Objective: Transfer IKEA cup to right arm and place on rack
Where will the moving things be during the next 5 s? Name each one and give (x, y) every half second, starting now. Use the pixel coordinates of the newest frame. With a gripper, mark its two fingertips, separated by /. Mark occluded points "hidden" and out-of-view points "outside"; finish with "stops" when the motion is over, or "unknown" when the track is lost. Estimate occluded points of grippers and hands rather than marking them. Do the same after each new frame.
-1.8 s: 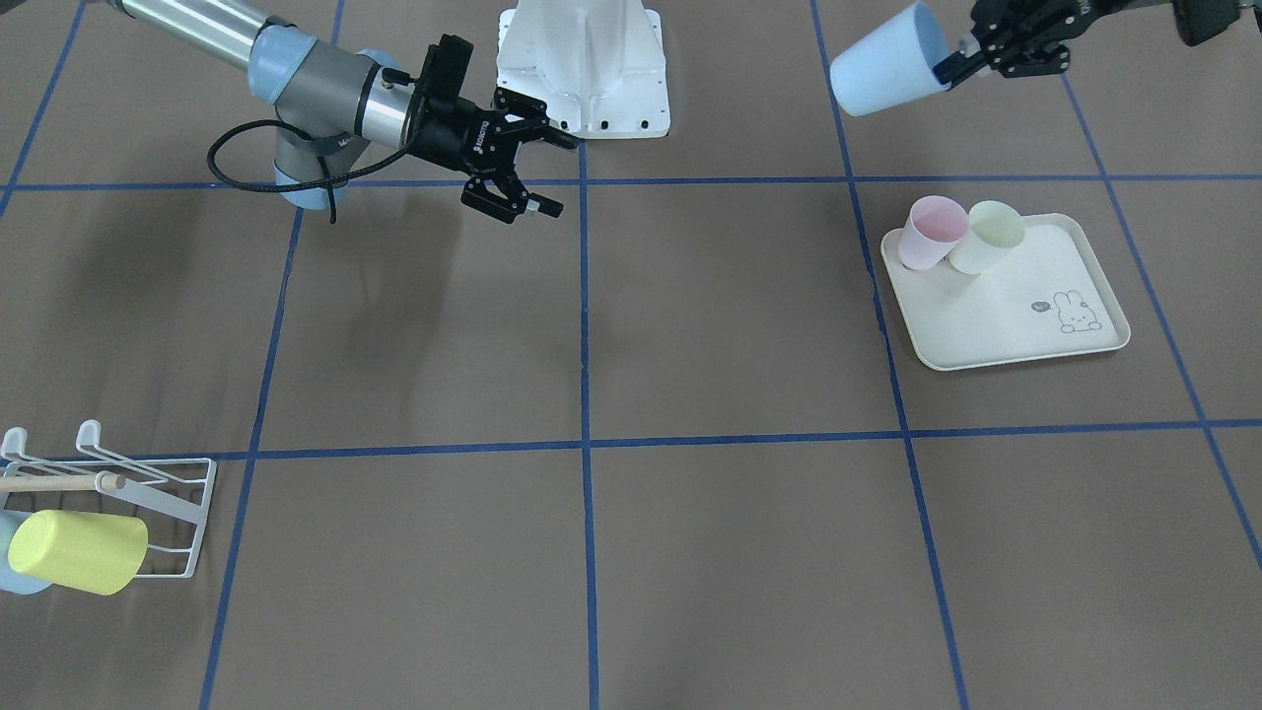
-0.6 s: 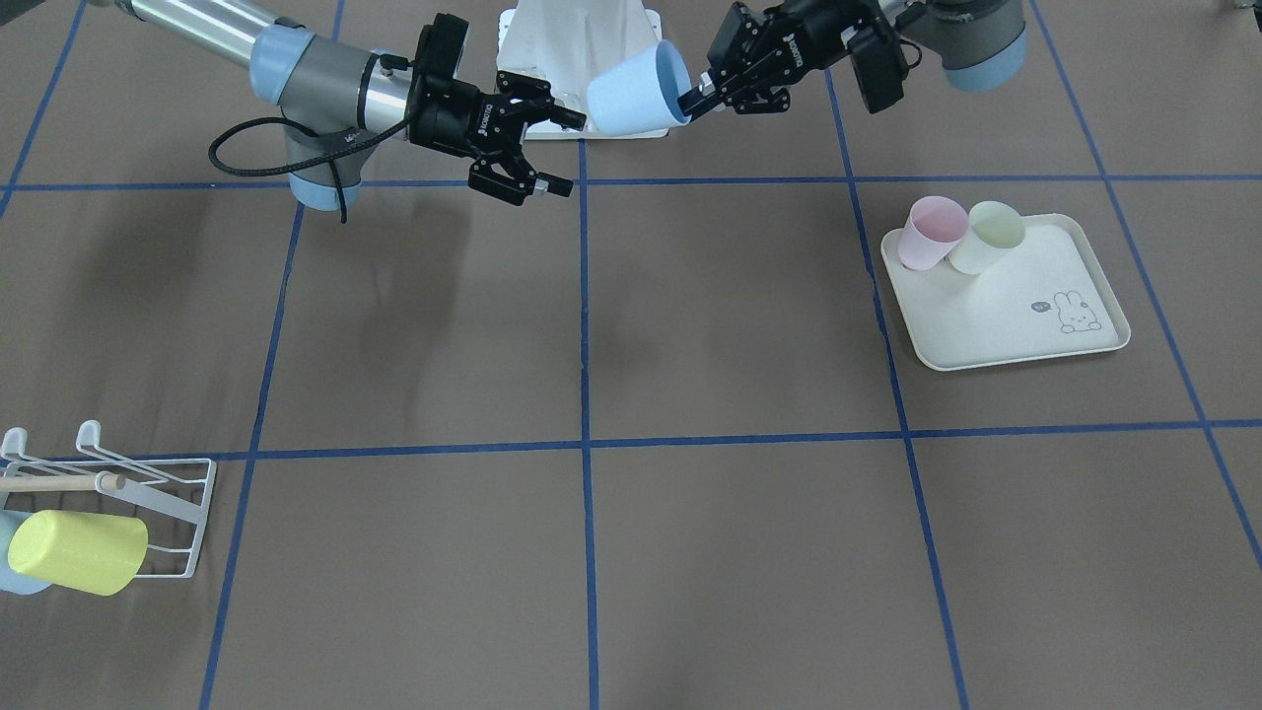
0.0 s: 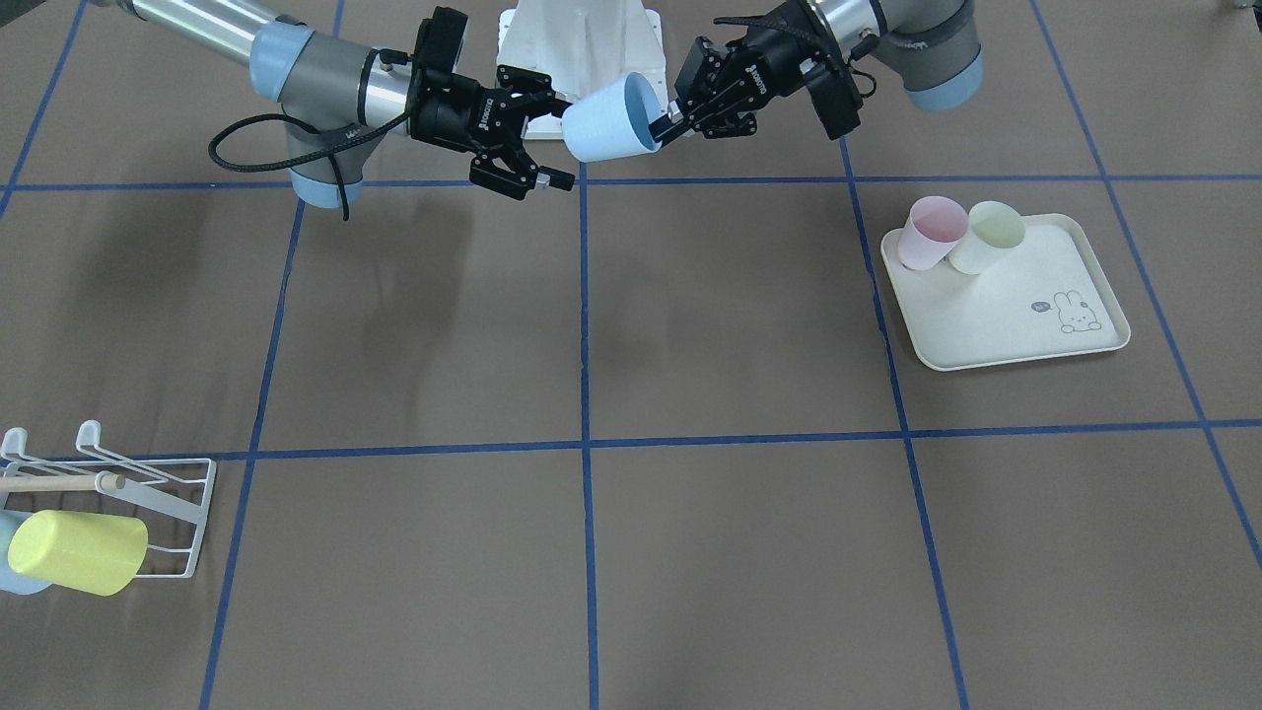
light blue cup: (611, 120) (605, 124) (599, 129) (593, 135) (586, 151) (557, 213) (538, 252) hidden hidden hidden hidden
robot's left gripper: (656, 136)/(655, 135) (647, 139)/(646, 138) (642, 144)/(641, 143) (635, 145)/(635, 144) (641, 150)/(631, 139) (703, 178)/(661, 134) (788, 185)/(732, 148) (847, 202)/(788, 170) stops
robot's right gripper: (585, 118)/(573, 179) (585, 117)/(573, 178) (587, 118)/(575, 176) (588, 122)/(578, 174) (583, 139)/(573, 184) (568, 180)/(555, 224) (505, 260)/(482, 306) (339, 306)/(305, 351) (16, 348)/outside outside outside

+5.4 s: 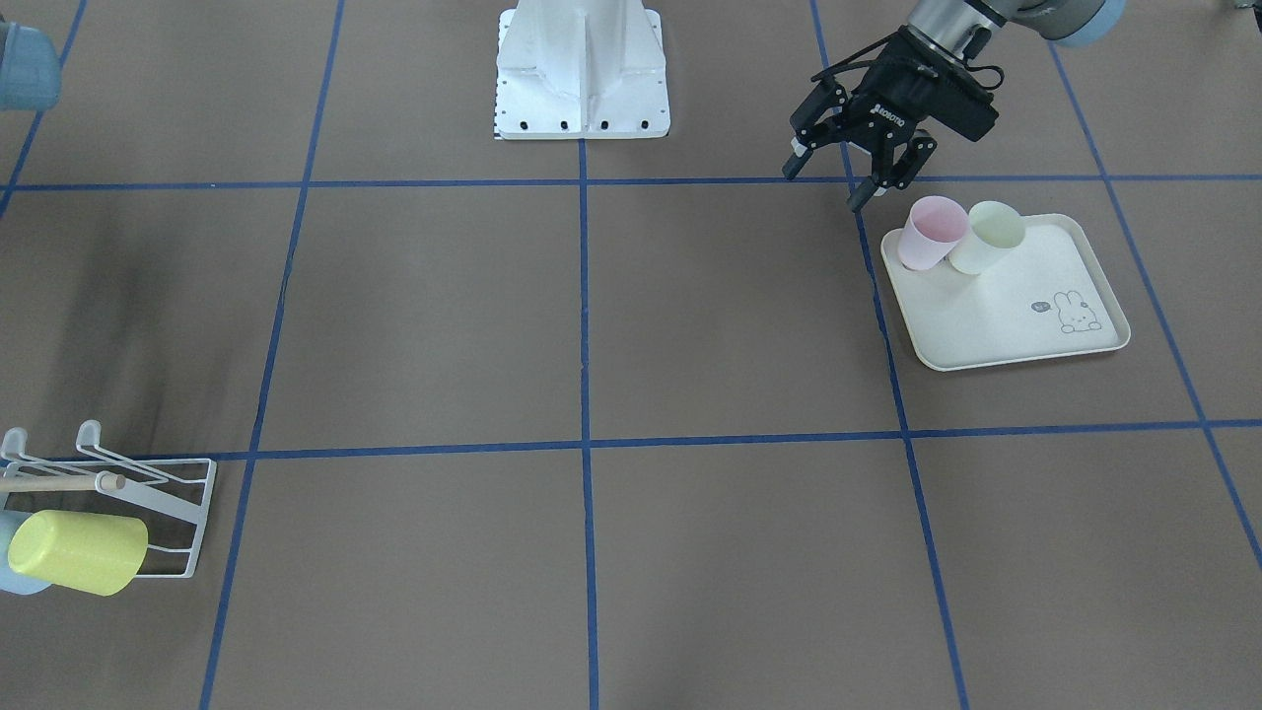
robot's left gripper: (849, 207)/(790, 176) (848, 209)/(789, 179) (848, 212)/(789, 183) (846, 213)/(787, 184) (845, 213)/(787, 184) (855, 213)/(796, 184) (949, 225)/(884, 202) (999, 225)/(932, 209) (1051, 228)/(986, 213) (1056, 241)/(998, 226) (1026, 244)/(1016, 241)
robot's right gripper: outside outside outside outside outside outside (126, 364)/(89, 417) (328, 281)/(287, 342) (408, 243)/(374, 306) (422, 232)/(391, 295) (423, 232)/(392, 294)

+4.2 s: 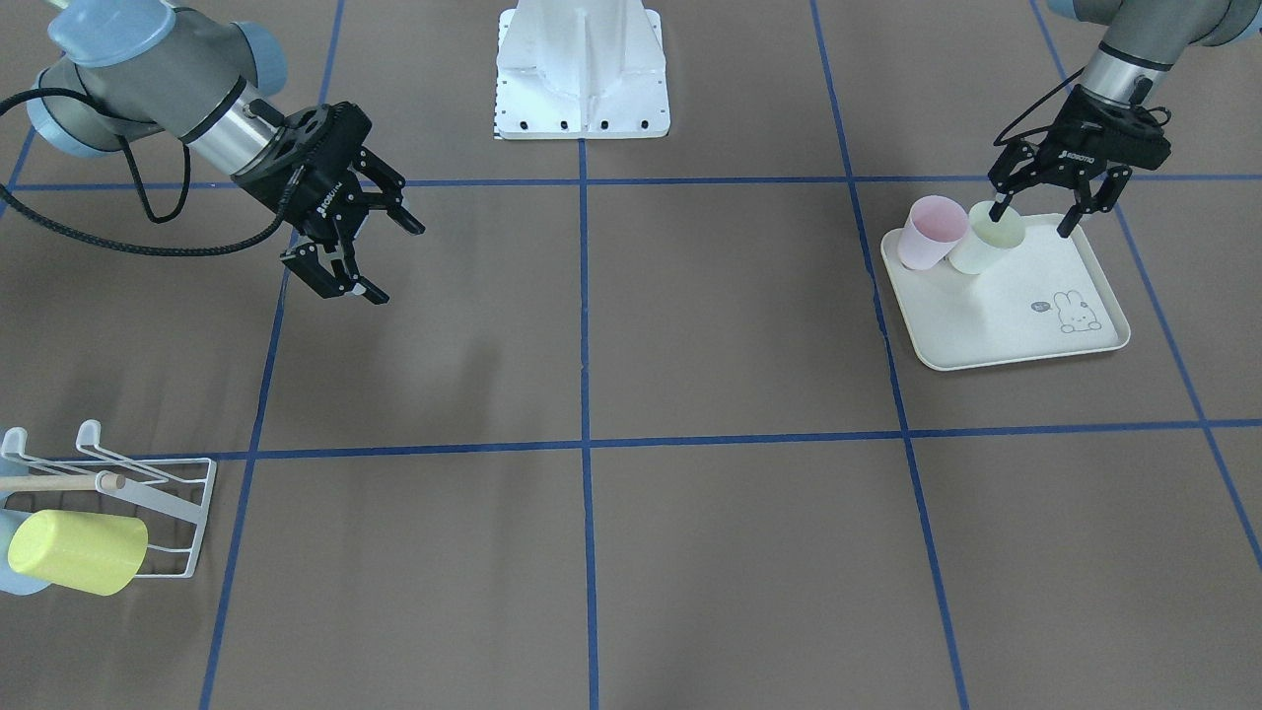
pale greenish-white cup: (986, 237) (987, 235) (989, 234) (1008, 221) (991, 196) (865, 176) (738, 156) (665, 153) (611, 154) stops
robot's left gripper: (1058, 235)/(995, 220) (1040, 245)/(1007, 236) (1021, 241)/(1020, 241) (1060, 232)/(1058, 231) (1049, 196)/(1048, 195) (906, 161)/(905, 160) (775, 163)/(774, 161) (694, 172)/(693, 171) (654, 164)/(653, 163) stops
robot's right gripper: (419, 235)/(386, 298) (423, 232)/(392, 294) (424, 231)/(393, 294) (439, 227)/(410, 290) (490, 202)/(469, 264) (537, 183)/(520, 241) (558, 166)/(543, 225) (584, 153)/(568, 212) (591, 145)/(575, 205) stops

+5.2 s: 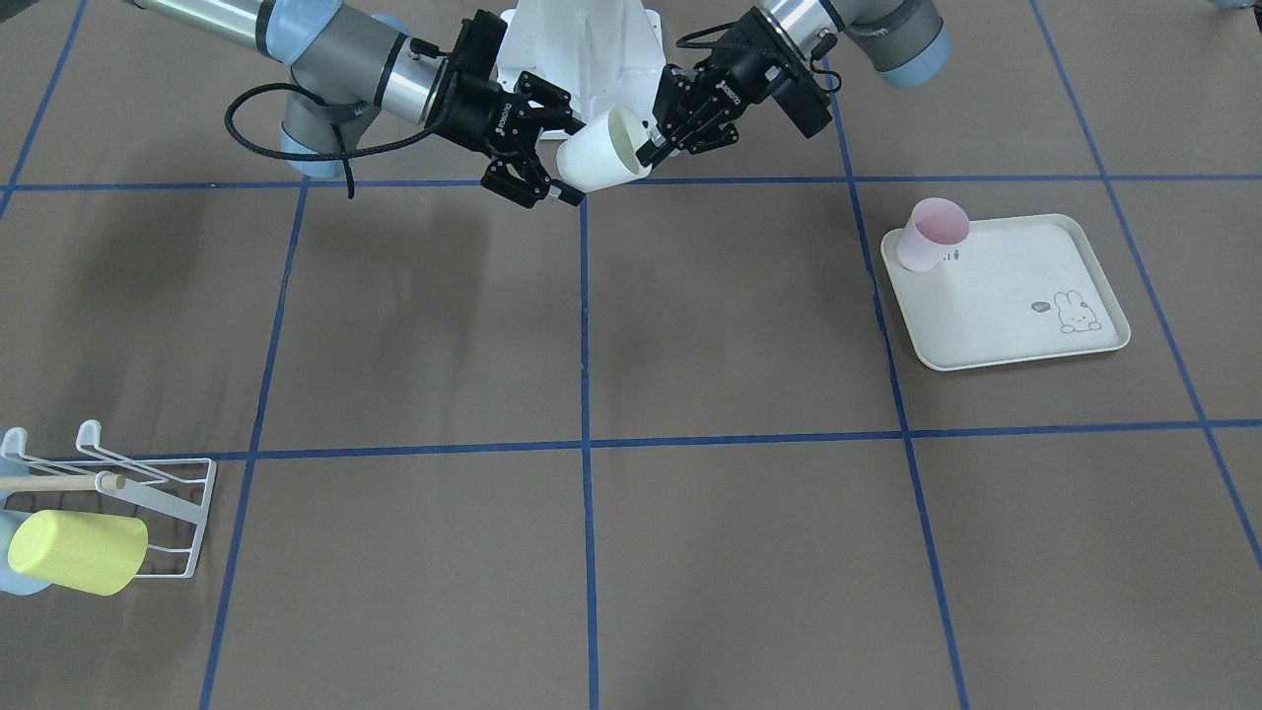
pale greenish-white cup: (603, 152) (594, 161) (584, 169) (536, 227) (435, 288) (260, 322) (84, 356) (0, 381) (0, 398) (0, 414) (2, 420)
robot's left gripper: (645, 161)/(644, 161) (642, 159)/(641, 158) (665, 159)/(639, 136) (785, 184)/(729, 153) (927, 189)/(861, 164) (951, 188)/(883, 162) stops
robot's right gripper: (597, 141)/(581, 196) (598, 147)/(586, 190) (588, 158)/(575, 201) (538, 220)/(518, 263) (455, 282)/(428, 324) (270, 319)/(239, 361) (18, 342)/outside outside outside outside outside

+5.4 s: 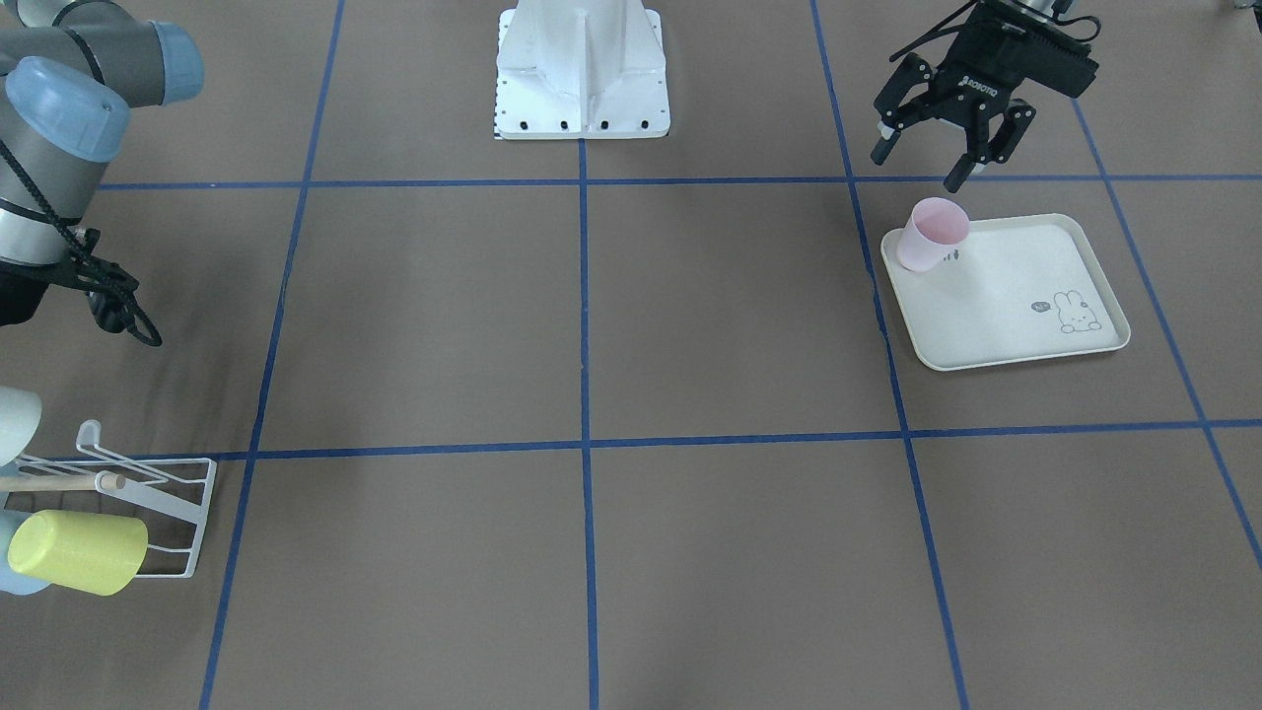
pale greenish-white cup: (4, 424) (16, 431) (30, 438) (51, 445) stops
pink cup: (931, 233) (931, 233) (931, 233) (931, 233) (931, 233) (931, 233) (931, 233) (931, 233) (931, 234) (931, 235) (893, 207)
robot's left gripper: (946, 189)/(879, 162) (945, 189)/(878, 163) (945, 190)/(878, 164) (947, 189)/(880, 163) (1013, 192)/(941, 170) (1048, 217)/(980, 198) (1019, 233)/(959, 216) (999, 234)/(945, 223) (972, 236)/(967, 235) (968, 233)/(967, 233) (967, 216)/(966, 216)
robot's right gripper: outside outside outside outside (75, 383)/(62, 430) (246, 341)/(194, 387) (371, 283)/(316, 331) (389, 271)/(336, 321) (391, 271)/(338, 321) (392, 272)/(340, 321) (443, 264)/(399, 315)

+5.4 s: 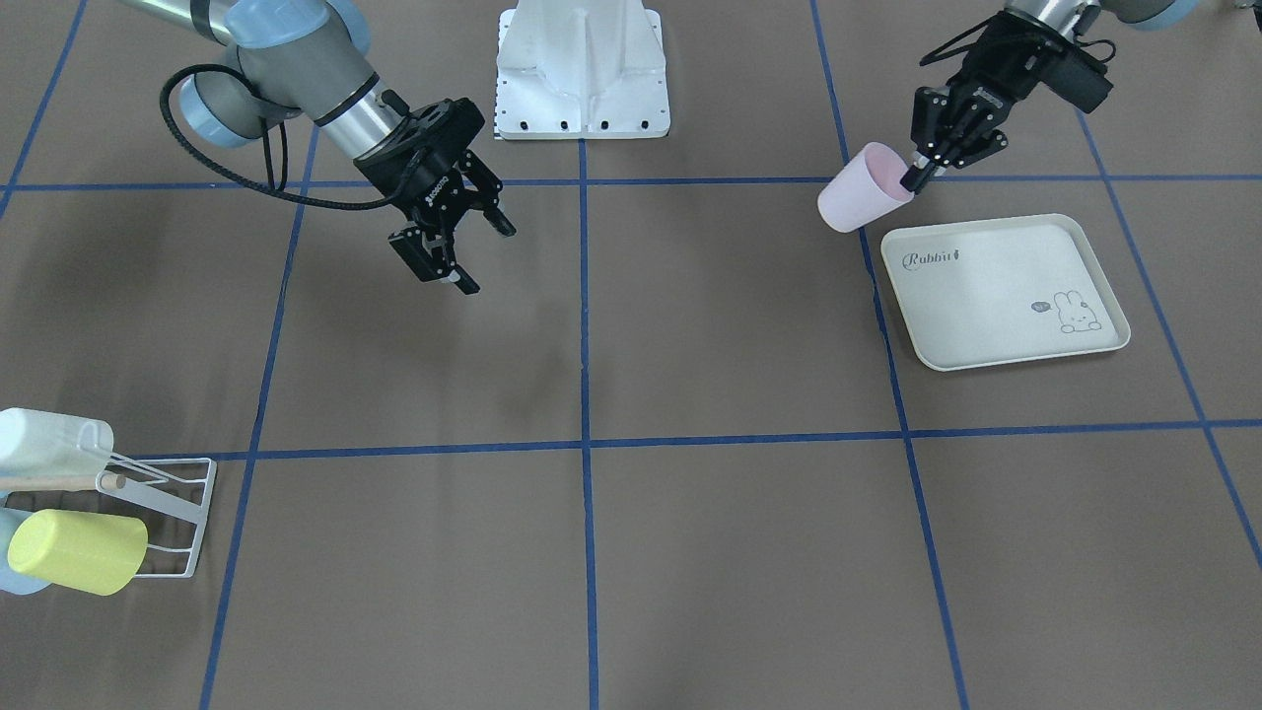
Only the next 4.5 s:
pink cup: (866, 187) (784, 166) (703, 144) (621, 122) (601, 117) (594, 122) (590, 130) (584, 141) (577, 153) (570, 166)
robot's left gripper: (908, 189)/(907, 189) (804, 157)/(803, 156) (724, 133)/(724, 132) (663, 133)/(662, 132) (645, 130)/(645, 129) (632, 140)/(631, 139) (630, 146)/(629, 145) (631, 147)/(630, 146) (639, 151)/(621, 136) (699, 178)/(648, 138)
robot's right gripper: (507, 237)/(473, 289) (561, 191)/(539, 245) (576, 148)/(560, 202) (580, 131)/(566, 186) (581, 128)/(567, 183) (581, 128)/(567, 184) (581, 127)/(567, 182) (582, 128)/(569, 181) (585, 136)/(575, 176) (577, 150)/(566, 189)

